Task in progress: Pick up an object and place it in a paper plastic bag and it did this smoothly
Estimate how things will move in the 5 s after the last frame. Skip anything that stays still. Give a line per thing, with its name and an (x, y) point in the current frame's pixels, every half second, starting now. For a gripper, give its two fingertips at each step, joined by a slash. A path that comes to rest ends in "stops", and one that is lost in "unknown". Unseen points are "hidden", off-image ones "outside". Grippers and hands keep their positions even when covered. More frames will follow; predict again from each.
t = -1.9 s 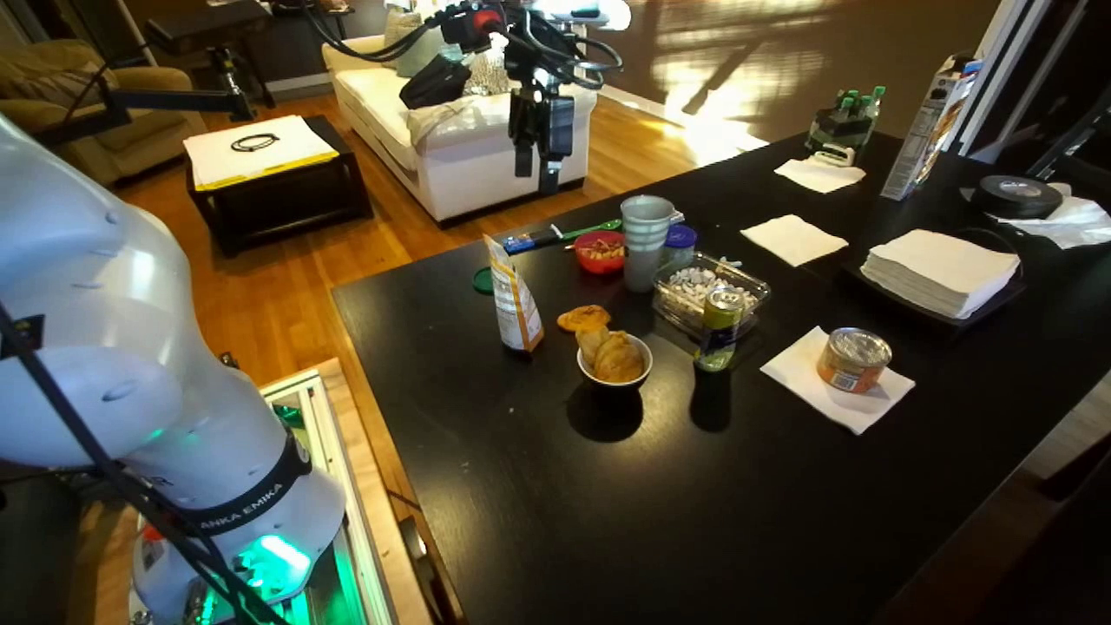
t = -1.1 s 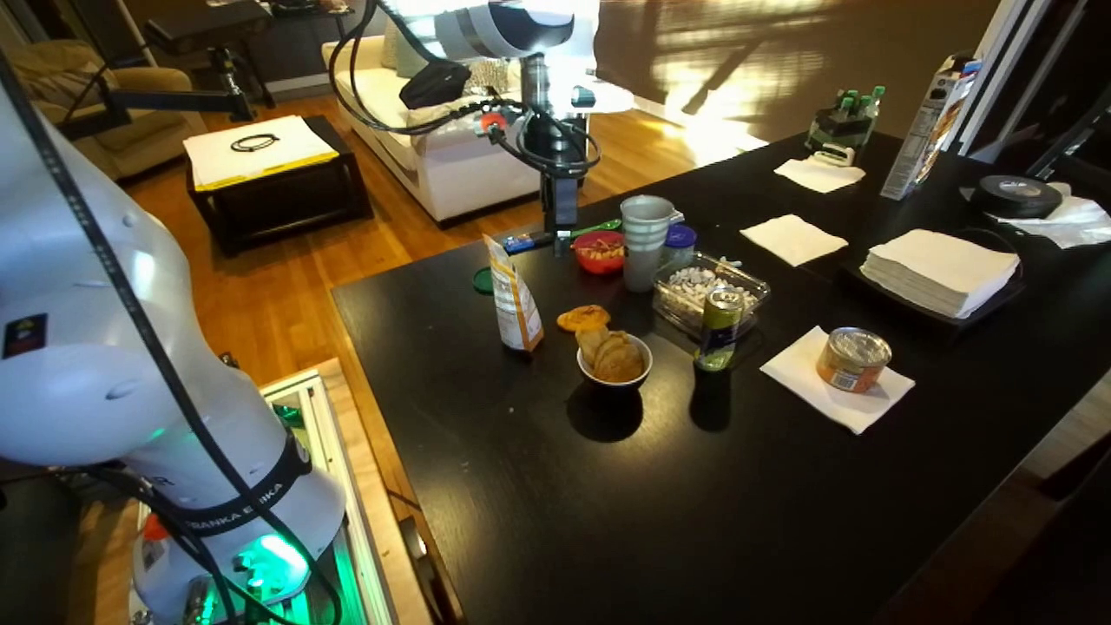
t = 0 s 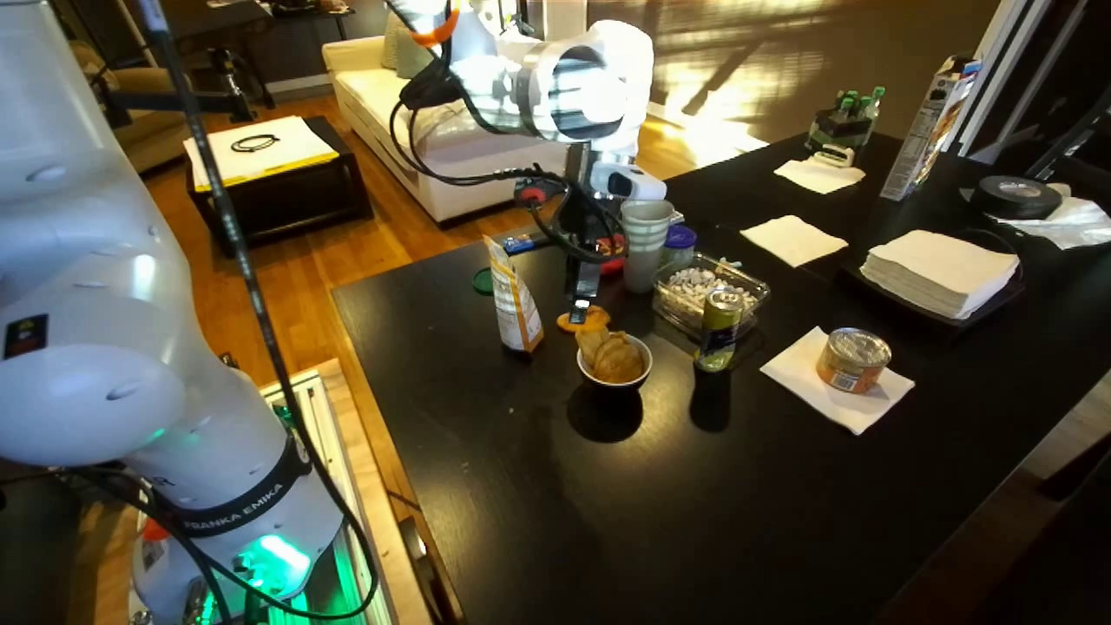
yellow potato chip: (597, 345) (597, 345) (597, 345) (597, 346) (597, 347) (598, 346) (599, 345) (587, 324) (546, 280) (508, 215) (499, 183)
gripper: (578, 321)/(572, 300) (588, 326)/(580, 303) (590, 334)/(586, 322) (596, 339)/(591, 325) (602, 342)/(592, 322) (600, 344)/(597, 338) (601, 340)/(600, 338) (588, 318)/(587, 317) (549, 274)/(548, 273) (511, 201)/(509, 201) (502, 173)/(499, 174)

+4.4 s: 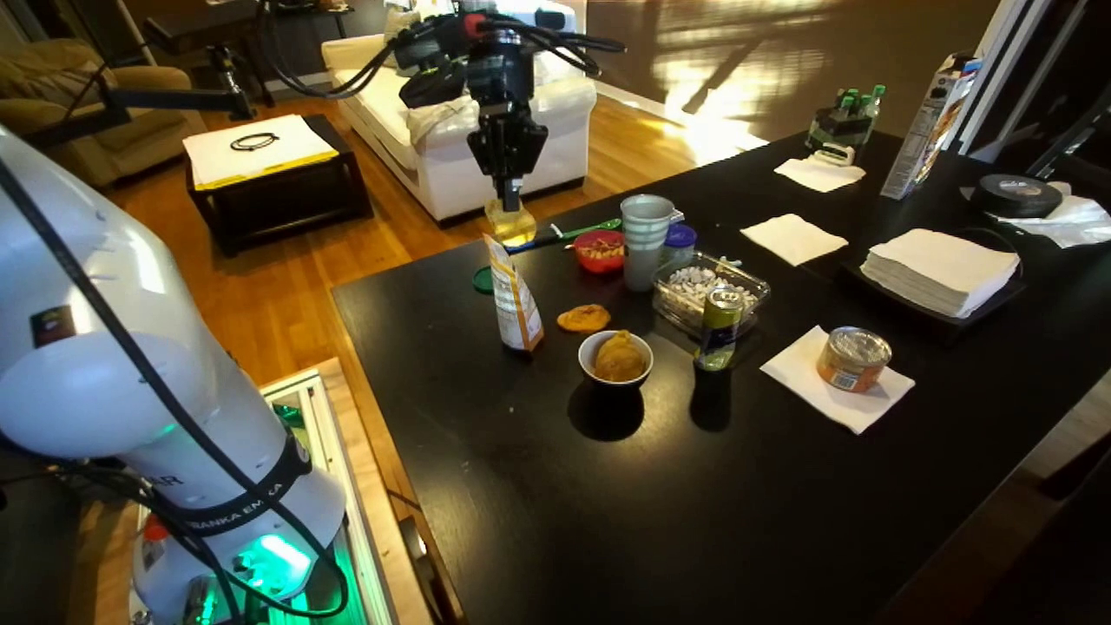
yellow potato chip: (510, 222) (499, 186) (502, 180) (507, 176) (502, 189) (497, 203) (490, 215) (485, 219) (488, 221) (491, 227) (494, 236)
gripper: (514, 213)/(512, 213) (502, 175)/(498, 176) (509, 172)/(505, 173) (508, 165)/(505, 166) (509, 199)/(505, 200) (498, 199)/(495, 200) (492, 207)/(488, 208) (483, 214)/(480, 215) (487, 216)/(484, 217) (492, 221)/(489, 222) (495, 228)/(492, 229)

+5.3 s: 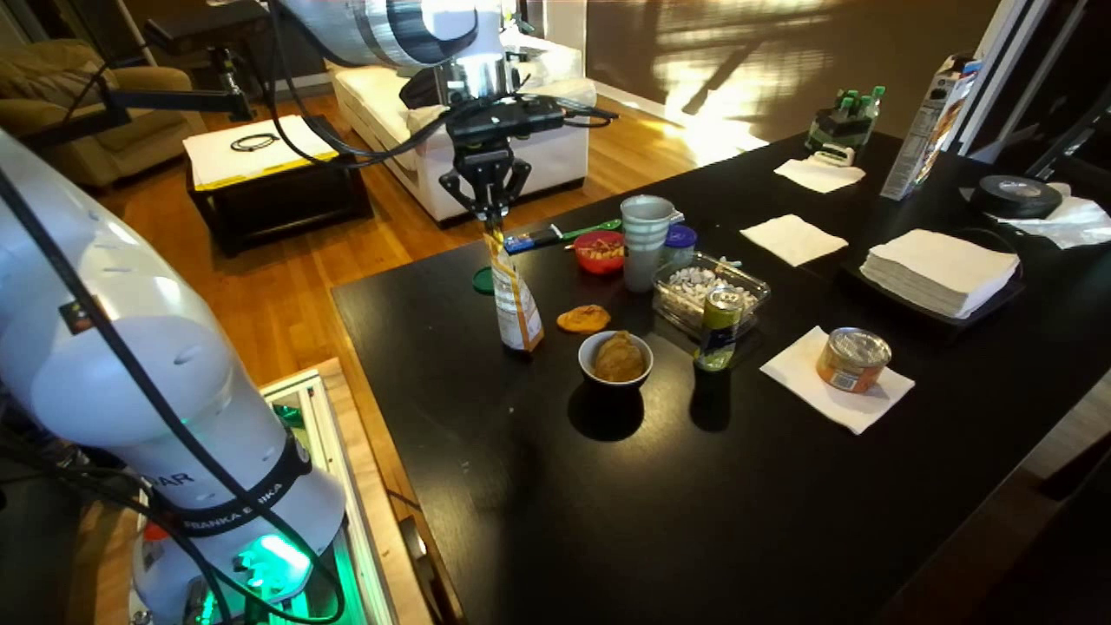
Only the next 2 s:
yellow potato chip: (497, 241) (510, 269) hidden hidden hidden
gripper: (500, 230)/(493, 232) (515, 227)/(480, 236) (526, 218)/(472, 231) (523, 211)/(464, 215) (506, 175)/(449, 168)

